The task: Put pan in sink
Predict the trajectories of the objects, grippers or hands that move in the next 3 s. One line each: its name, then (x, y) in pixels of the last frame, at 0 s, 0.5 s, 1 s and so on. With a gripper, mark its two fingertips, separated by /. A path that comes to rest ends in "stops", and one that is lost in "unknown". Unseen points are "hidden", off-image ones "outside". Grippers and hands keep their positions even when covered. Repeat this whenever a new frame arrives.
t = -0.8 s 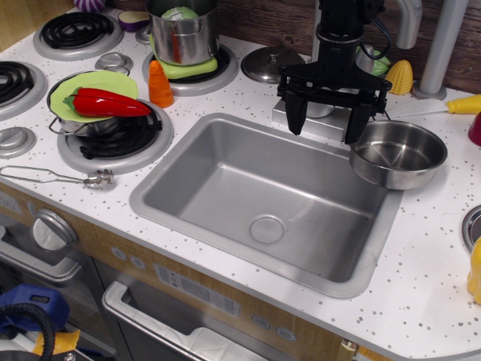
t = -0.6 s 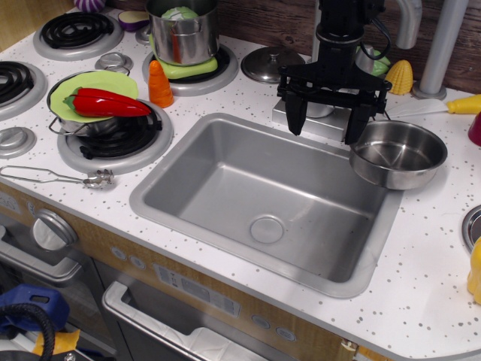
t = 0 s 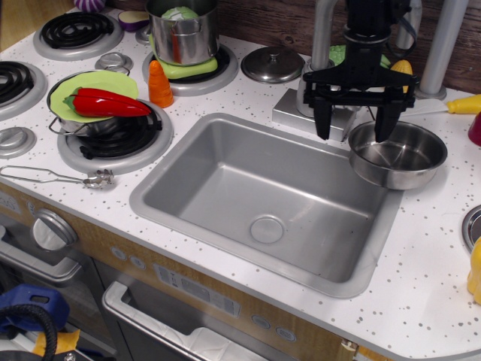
small steel pan with wire handle: (398, 154) (398, 155) (398, 162) (399, 168) (399, 174) (341, 179) (283, 184)
black robot gripper: (324, 138)/(380, 141) (340, 153)/(394, 153) (341, 165)/(382, 164) (341, 177)/(369, 174) (341, 190)/(356, 185) (285, 186)/(299, 185) (228, 183)/(241, 184)

